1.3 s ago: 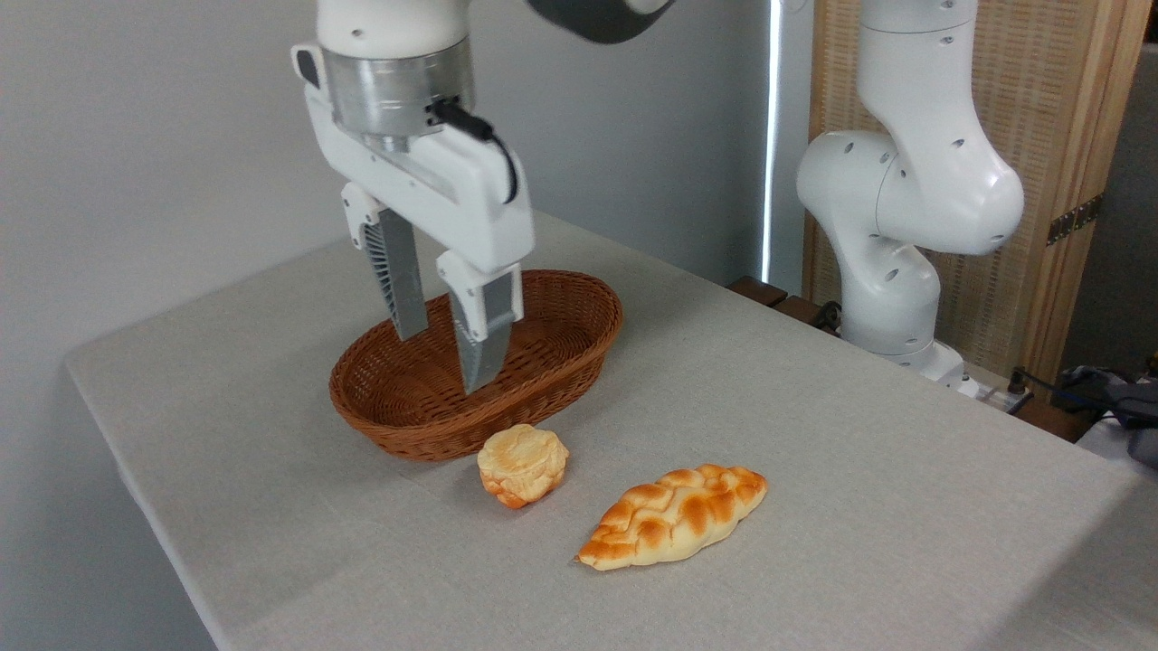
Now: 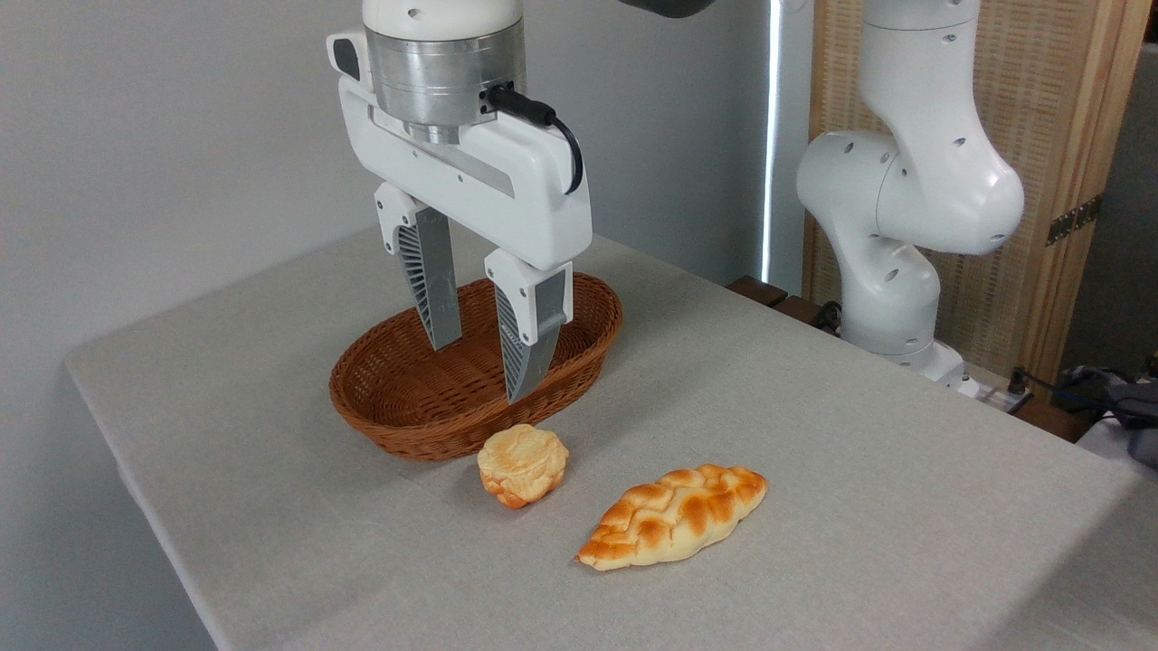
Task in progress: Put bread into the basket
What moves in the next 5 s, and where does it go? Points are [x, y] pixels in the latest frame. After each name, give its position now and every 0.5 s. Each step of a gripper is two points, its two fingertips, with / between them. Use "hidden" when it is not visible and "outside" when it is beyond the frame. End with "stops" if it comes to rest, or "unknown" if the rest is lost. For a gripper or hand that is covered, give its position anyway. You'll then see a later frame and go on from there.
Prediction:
round bread roll: [523, 465] [523, 465] [523, 465] [523, 465] [523, 465] [523, 465] [523, 465] [523, 465] [526, 448] [529, 426] [499, 368]
robot gripper: [438, 349]/[512, 401] [443, 348]/[517, 400] [447, 342]/[512, 397] [486, 345]/[510, 409] [537, 379]/[518, 448] [574, 428]/[525, 495] [575, 446]/[529, 507] [574, 448]/[532, 507] [576, 434]/[541, 483] [578, 416]/[551, 455] [545, 362]/[521, 395]

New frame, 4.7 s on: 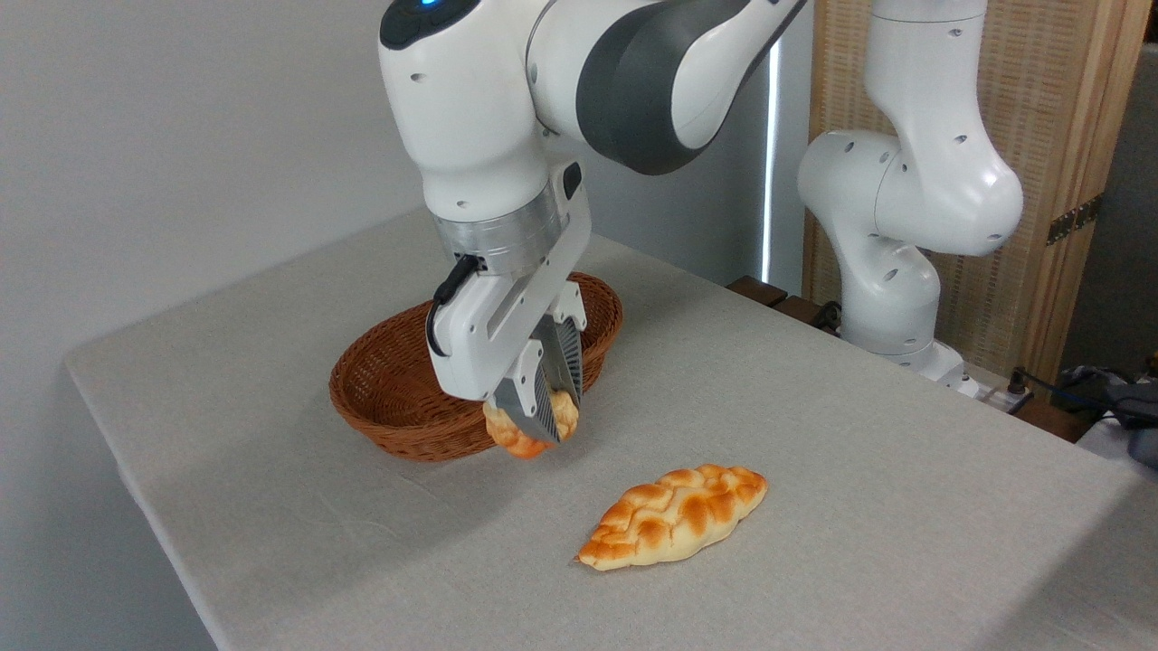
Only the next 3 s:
round bread roll: [530, 418] [478, 335] [467, 349] [558, 337] [547, 344] stops
robot gripper: [579, 409]/[555, 443] [523, 331]/[498, 363] [501, 297]/[481, 349] [508, 295]/[513, 355] [508, 313]/[564, 365] [493, 340]/[571, 382] [437, 363]/[520, 400]

